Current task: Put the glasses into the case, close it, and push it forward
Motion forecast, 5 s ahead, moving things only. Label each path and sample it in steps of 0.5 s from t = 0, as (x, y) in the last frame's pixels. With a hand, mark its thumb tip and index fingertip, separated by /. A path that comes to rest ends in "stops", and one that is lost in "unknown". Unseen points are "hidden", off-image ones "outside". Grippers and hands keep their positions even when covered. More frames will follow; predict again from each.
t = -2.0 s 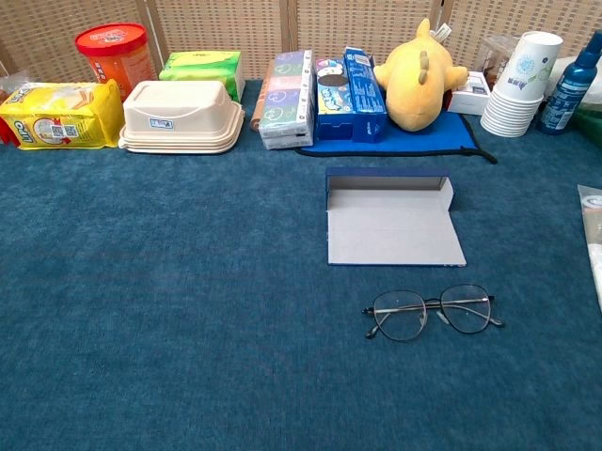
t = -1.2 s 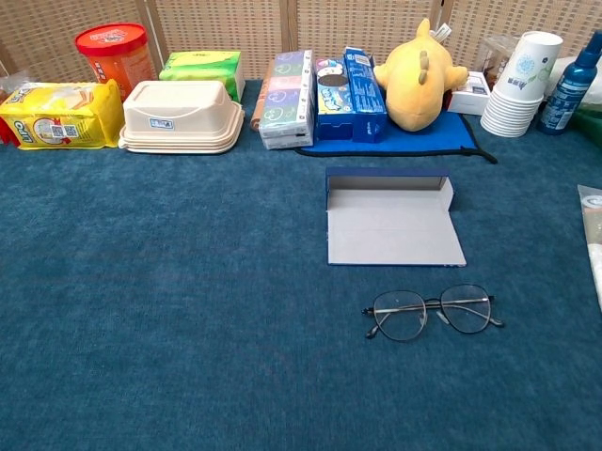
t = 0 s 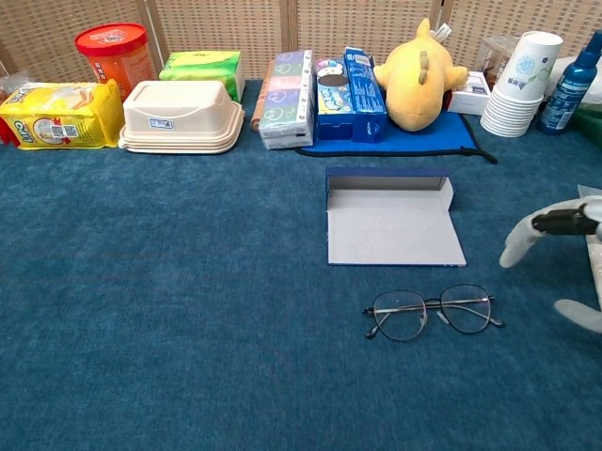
thin metal-framed glasses: (434, 312) (434, 312) (434, 312) (433, 313) (428, 318) (427, 326) (421, 307) (399, 280) (387, 276) stops
silver five-fingered robot hand: (557, 305)/(504, 263) (509, 315)/(457, 273) (479, 319)/(426, 275) (467, 325)/(422, 291) (451, 333)/(416, 308) (435, 330)/(421, 322) (428, 301)/(421, 297) (402, 272)/(396, 267) (394, 236)/(385, 225) (388, 222)/(365, 201) (380, 283)/(341, 255)

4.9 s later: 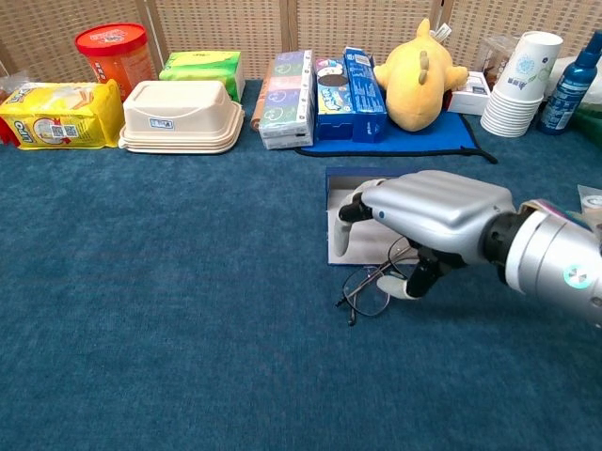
thin metal-framed glasses: (387, 276) (387, 276) (381, 268) (377, 264) (369, 242) (369, 225) (372, 223) (372, 223) (375, 218) (391, 209) (394, 200)
silver five-fingered robot hand: (379, 282)/(340, 253) (387, 292)/(349, 267) (383, 276)/(357, 265) (377, 273)/(360, 264) (370, 243)/(357, 236) (378, 205)/(363, 199) (382, 202)/(341, 154) (376, 221)/(319, 141) (374, 224)/(323, 144) (392, 209)/(344, 130) (398, 193)/(352, 116)

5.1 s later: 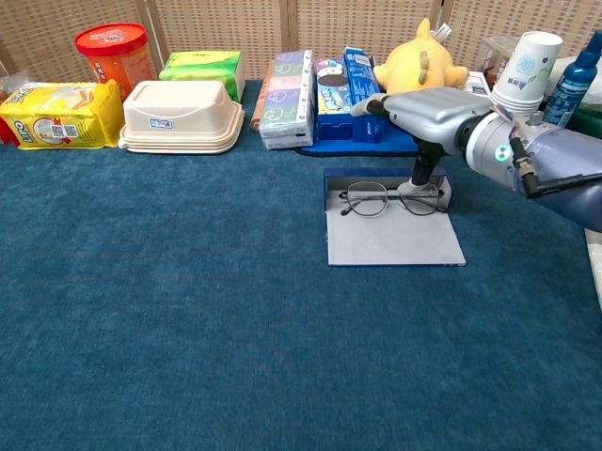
thin metal-framed glasses: (393, 198) (393, 198) (392, 191) (390, 187) (388, 185) (394, 182) (396, 181) (396, 181) (402, 185) (422, 206) (443, 246)
dark blue glasses case: (392, 217) (392, 217) (393, 210) (392, 208) (392, 207) (398, 204) (400, 203) (400, 203) (405, 207) (424, 229) (446, 275)
silver five-fingered robot hand: (399, 190)/(353, 113) (398, 209)/(347, 132) (398, 204)/(351, 133) (387, 193)/(341, 121) (384, 186)/(341, 114) (395, 179)/(351, 109) (388, 173)/(344, 107) (363, 172)/(338, 121) (363, 181)/(355, 148) (391, 201)/(382, 173) (420, 238)/(401, 205)

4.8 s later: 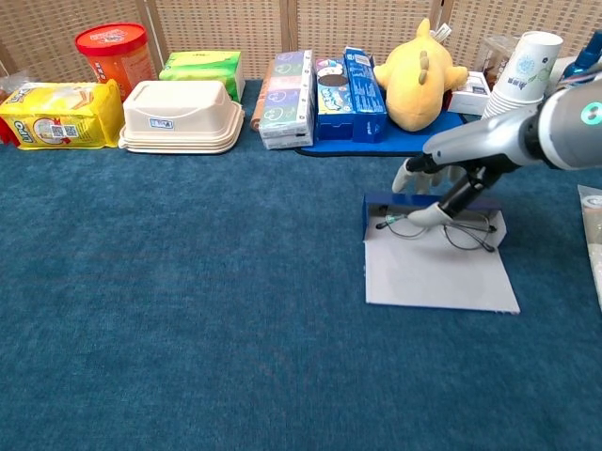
thin metal-framed glasses: (435, 227) (454, 274) (464, 297) (473, 320) (473, 347) (471, 364) stops
dark blue glasses case: (437, 253) (460, 309) (474, 337) (484, 365) (481, 394) (477, 411) stops
silver five-fingered robot hand: (409, 218)/(396, 189) (435, 267)/(407, 229) (458, 294)/(425, 252) (477, 322)/(439, 274) (480, 354)/(436, 298) (466, 362)/(415, 296) (482, 340)/(411, 245) (553, 364)/(460, 237) (600, 423)/(520, 295) (600, 449)/(542, 353) (600, 449)/(535, 384)

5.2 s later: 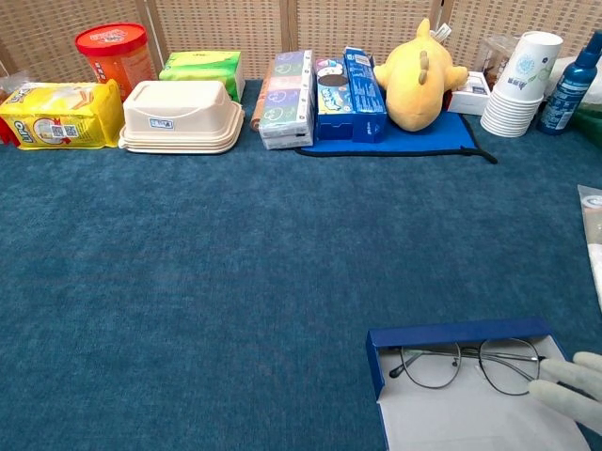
thin metal-framed glasses: (471, 365) (471, 365) (471, 365) (470, 365) (466, 360) (466, 360) (460, 357) (443, 349) (430, 346) hidden hidden
dark blue glasses case: (477, 412) (477, 412) (477, 411) (476, 407) (471, 396) (469, 386) (464, 383) (448, 373) (434, 360) (425, 349) (418, 341)
silver five-fingered robot hand: (600, 449)/(530, 388) (571, 449)/(493, 385) (539, 449)/(465, 381) (525, 449)/(455, 360) (515, 449)/(455, 361) (508, 449)/(468, 429) (501, 447)/(483, 432) (481, 425)/(460, 402) (452, 387)/(408, 348) (428, 354)/(373, 308) (411, 333)/(354, 285)

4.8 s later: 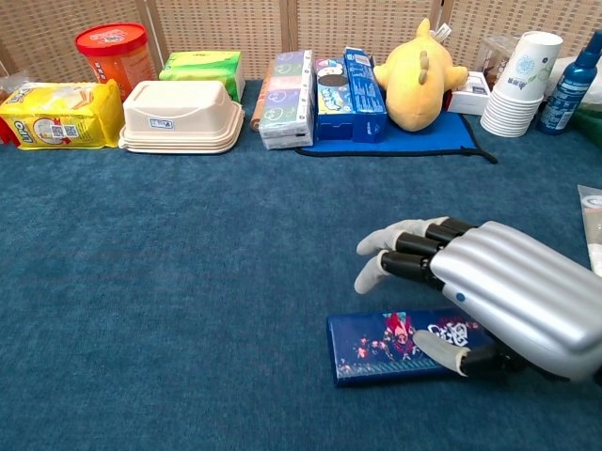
dark blue glasses case: (420, 345) (412, 333) (412, 333) (410, 332) (404, 328) (404, 328) (388, 312) (397, 240) (407, 200) (415, 206) (415, 206)
silver five-fingered robot hand: (416, 337)/(358, 288) (401, 324)/(345, 277) (420, 333)/(329, 235) (440, 354)/(344, 278) (434, 362)/(331, 273) (433, 365)/(337, 280) (408, 337)/(343, 285) (409, 263)/(360, 211) (417, 212)/(373, 154) (458, 188)/(406, 115) (558, 146)/(514, 54)

